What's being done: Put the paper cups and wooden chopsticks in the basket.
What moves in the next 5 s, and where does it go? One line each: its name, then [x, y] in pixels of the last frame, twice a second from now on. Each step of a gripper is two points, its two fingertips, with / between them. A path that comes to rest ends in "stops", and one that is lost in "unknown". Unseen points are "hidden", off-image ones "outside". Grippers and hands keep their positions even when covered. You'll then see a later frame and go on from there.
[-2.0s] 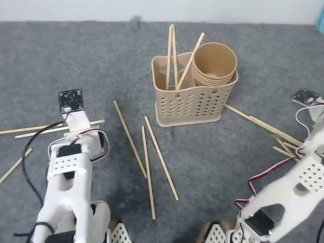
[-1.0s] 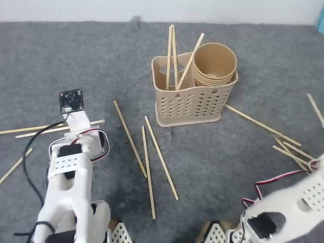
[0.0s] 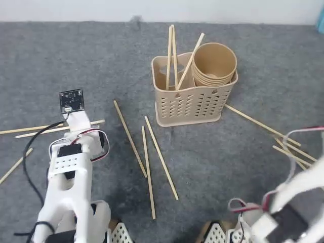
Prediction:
wooden chopstick: hidden [305, 73] [255, 45] [205, 48] [191, 53] [178, 60] [169, 69] [162, 76] stops
wooden chopstick: [312, 166] [312, 166] hidden [312, 166] [312, 166] [312, 166] [312, 166] [312, 166] [312, 166] [312, 166] [306, 194]
wooden chopstick: [320, 163] [320, 163] hidden [320, 163] [320, 163] [320, 163] [320, 163] [320, 163] [320, 163] [320, 163] [318, 169]
wooden chopstick: [304, 169] [304, 169] hidden [304, 169] [304, 169] [304, 169] [304, 169] [304, 169] [304, 169] [304, 169] [297, 177]
right gripper: outside [301, 99]/[305, 100] [251, 58]/[258, 58] [206, 37]/[213, 36] [193, 49]/[204, 48] [190, 64]/[204, 63] [221, 93]/[237, 93] [247, 116]/[263, 116] [251, 121]/[263, 116] [255, 125]/[261, 120] [262, 126]/[266, 124]

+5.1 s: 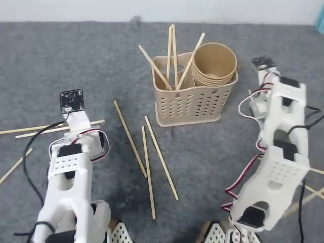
wooden chopstick: [266, 129] [287, 130] [288, 123] [276, 110] [224, 71] [198, 41] [192, 52] [184, 70] stops
wooden chopstick: [305, 201] [310, 216] [312, 222] [312, 222] [312, 222] [312, 222] [312, 222] [312, 222] hidden [312, 222] hidden
right gripper: [263, 126]/[267, 124] [285, 120]/[288, 119] [287, 110]/[292, 110] [278, 97]/[283, 98] [229, 47]/[236, 48] [203, 19]/[209, 20] [198, 34]/[207, 34] [198, 46]/[214, 45] outside outside outside

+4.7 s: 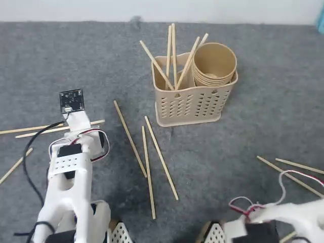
wooden chopstick: [312, 222] hidden [312, 217] hidden hidden hidden [313, 218] [313, 108] [277, 72] [228, 58] [185, 76]
right gripper: outside outside outside outside outside outside outside [319, 101]/[323, 99] [287, 61]/[297, 61] [238, 28]/[252, 28] [191, 17]/[206, 16]

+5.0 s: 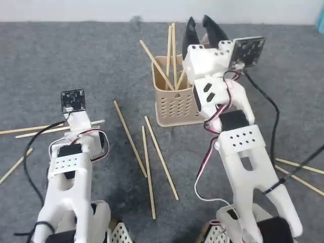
wooden chopstick: [185, 76] [173, 78] [163, 80] stops
wooden chopstick: [317, 171] hidden hidden hidden hidden hidden hidden hidden [300, 144] [279, 121] [243, 82]
wooden chopstick: [295, 178] hidden hidden [295, 178] [295, 178] [295, 178] [295, 179] [294, 181] [292, 184] stops
right gripper: [191, 17]/[206, 16] [234, 65]/[249, 67] [272, 115]/[288, 116] [289, 154]/[302, 146] [296, 165]/[306, 155] [300, 170]/[307, 161] [302, 169]/[306, 164] [302, 158]/[305, 156] [300, 140]/[303, 139] [280, 107]/[284, 106] [248, 63]/[253, 62]

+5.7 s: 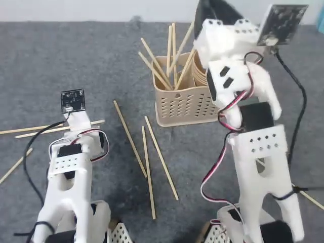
wooden chopstick: [163, 80] [163, 82] [163, 83] [163, 83] [163, 83] [163, 83] [163, 83] [163, 83] [163, 83] [163, 85] [164, 88]
wooden chopstick: [192, 27] [186, 54] [182, 70] stops
wooden chopstick: [292, 185] [292, 185] [292, 185] [292, 185] [292, 185] [292, 186] [292, 186] [277, 162] [237, 100] [212, 81] [190, 73]
right gripper: [205, 1]/[210, 0] [191, 42]/[208, 39] [209, 98]/[231, 95] [255, 153]/[271, 148] [273, 175]/[283, 165] [277, 175]/[285, 167] [281, 170]/[286, 166] [276, 143]/[281, 141] [259, 83]/[265, 83] [229, 63]/[238, 63] [196, 53]/[209, 52]

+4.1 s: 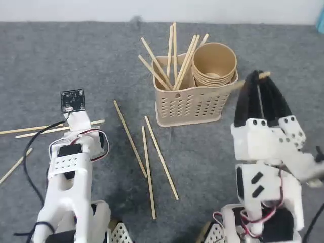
wooden chopstick: [163, 83] [163, 86] [164, 89] stops
wooden chopstick: [229, 88] [207, 80] [186, 71] [181, 69] stops
left gripper: [81, 142]/[77, 142] [81, 142]/[77, 142] [81, 142]/[77, 142] [81, 142]/[77, 142] [81, 142]/[77, 142] [66, 139]/[61, 137] [66, 132]/[57, 125] [72, 132]/[64, 122] [74, 134]/[66, 123] [75, 137]/[68, 125] [73, 137]/[70, 132]
right gripper: [255, 71]/[262, 72] [222, 61]/[233, 61] [189, 51]/[203, 49] [216, 63]/[240, 65] [239, 122]/[257, 124] [247, 161]/[254, 161] [248, 165]/[253, 166] stops

